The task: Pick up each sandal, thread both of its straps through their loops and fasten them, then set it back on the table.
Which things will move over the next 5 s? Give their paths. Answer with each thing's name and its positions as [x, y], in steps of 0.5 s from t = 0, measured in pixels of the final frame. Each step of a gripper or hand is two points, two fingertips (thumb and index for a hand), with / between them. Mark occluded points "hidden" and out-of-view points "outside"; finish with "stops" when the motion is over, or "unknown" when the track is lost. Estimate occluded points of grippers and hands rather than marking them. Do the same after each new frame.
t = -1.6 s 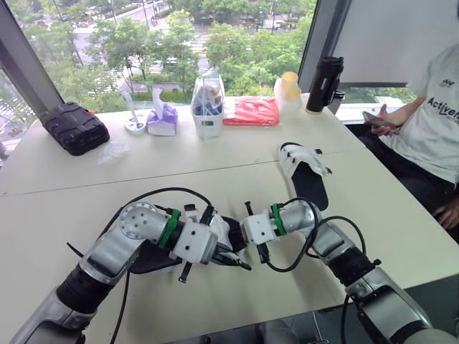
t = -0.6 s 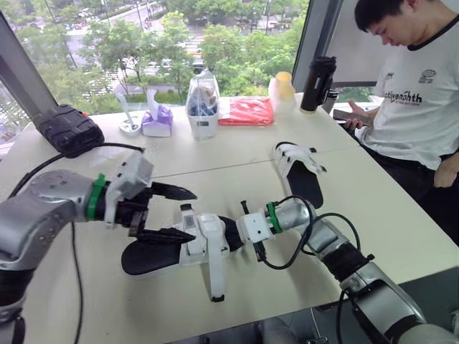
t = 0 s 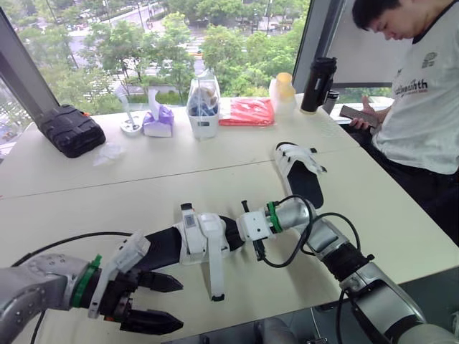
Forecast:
left gripper: [184, 287]/[184, 325] [201, 283]/[204, 307] [219, 279]/[224, 290] [225, 274]/[231, 276] [217, 246]/[221, 244] [222, 231]/[227, 229] [221, 229]/[225, 227] stops
human hand on the left: [364, 97]/[350, 125] [360, 101]/[352, 128] [356, 104]/[353, 131] [354, 111]/[351, 132] [357, 118]/[353, 133] [366, 120]/[356, 140] [364, 132]/[363, 148] [362, 141]/[368, 154] stops
human hand on the right: outside outside outside outside [444, 215]/[450, 222] [438, 224]/[444, 231] outside outside outside outside outside

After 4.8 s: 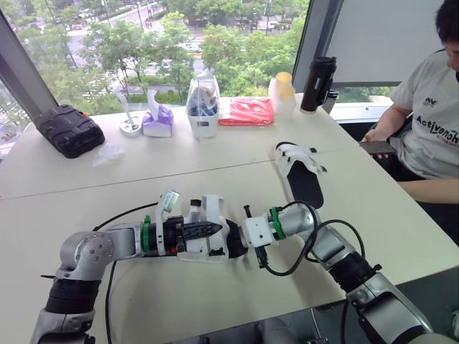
left gripper: [218, 230]/[222, 227] [218, 232]/[223, 230] [219, 234]/[223, 232] [219, 236]/[223, 234] [220, 244]/[223, 244] [216, 243]/[218, 261] [199, 239]/[202, 283] [191, 254]/[194, 297] [202, 255]/[205, 295] [211, 253]/[215, 292] [218, 255]/[223, 294]
human hand on the left: [364, 140]/[368, 153] [363, 141]/[368, 154] [362, 142]/[368, 155] [361, 143]/[368, 156] [361, 142]/[368, 156] [360, 142]/[368, 156] [359, 142]/[367, 156] [359, 141]/[366, 155] [368, 139]/[372, 153] [383, 136]/[383, 152] [380, 133]/[379, 151]

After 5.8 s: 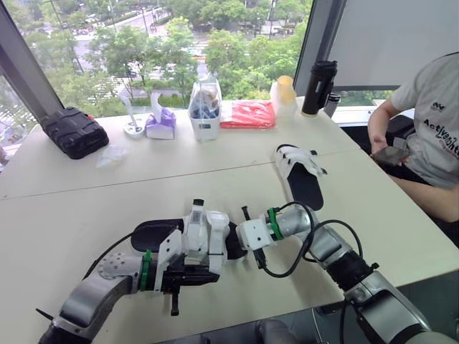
left gripper: [218, 274]/[219, 278] [209, 308]/[210, 312] [211, 267]/[212, 270] [212, 230]/[218, 237] [213, 193]/[225, 205] [216, 178]/[229, 191] [222, 197]/[228, 206] [226, 211]/[227, 217] [224, 206]/[226, 210] [223, 201]/[225, 204] [221, 196]/[223, 204]
human hand on the left: [384, 145]/[373, 156] [427, 163]/[421, 185] [422, 170]/[415, 189] [419, 170]/[411, 189] [417, 171]/[407, 189] [416, 171]/[404, 188] [416, 171]/[404, 188] [416, 171]/[405, 189] [418, 173]/[406, 189] stops
human hand on the right: outside [364, 135]/[360, 144] [372, 136]/[364, 135] [371, 136]/[363, 135] [371, 135]/[363, 134] [370, 135]/[363, 133] [370, 135]/[363, 133] [370, 135]/[363, 133] [372, 136]/[365, 134] stops

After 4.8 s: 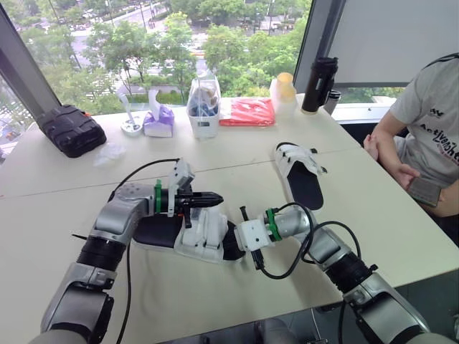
white sandal with black insole: [189, 236] [189, 236] [190, 236] [192, 235] [194, 234] [196, 232] [199, 232] [207, 230] [192, 196] [182, 177] [183, 179]
left gripper: [222, 199]/[224, 200] [220, 192]/[221, 209] [208, 193]/[209, 214] [189, 198]/[193, 216] [176, 204]/[181, 217] [185, 213]/[189, 218] [204, 230]/[197, 231] [232, 229]/[224, 231] [213, 179]/[209, 182] [198, 148]/[198, 153] [192, 143]/[192, 152]
right gripper: [213, 244]/[214, 247] [212, 244]/[213, 247] [213, 245]/[214, 248] [214, 245]/[215, 248] [221, 246]/[222, 249] [247, 245]/[248, 247] [252, 231]/[254, 234] [252, 229]/[252, 231] [246, 228]/[247, 231] [242, 227]/[243, 229] [240, 226]/[241, 229]
human hand on the left: [420, 174]/[408, 191] [419, 174]/[407, 190] [420, 174]/[408, 190] [422, 175]/[410, 190] [424, 176]/[412, 191] [427, 177]/[415, 192] [429, 178]/[416, 193] [430, 178]/[417, 193] [435, 180]/[421, 195] stops
human hand on the right: [374, 137]/[368, 135] [374, 136]/[367, 135] [375, 136]/[368, 135] [377, 137]/[370, 135] [379, 137]/[372, 135] [381, 138]/[375, 135] [383, 138]/[377, 135] [384, 138]/[377, 135] [390, 139]/[382, 136] stops

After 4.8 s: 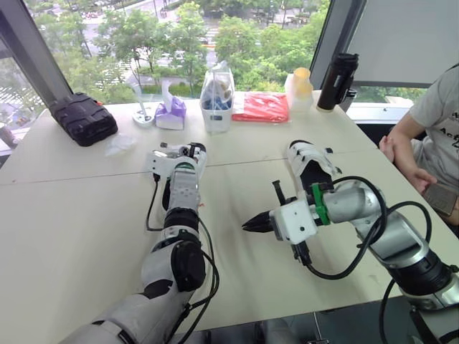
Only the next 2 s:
left gripper: [194, 146]/[194, 152] [190, 138]/[190, 153] [189, 155]/[187, 167] [190, 167]/[192, 177] [158, 159]/[184, 180]
right gripper: [242, 226]/[242, 229] [237, 226]/[239, 229] [235, 224]/[236, 227] [240, 216]/[240, 218] [263, 181]/[264, 183]

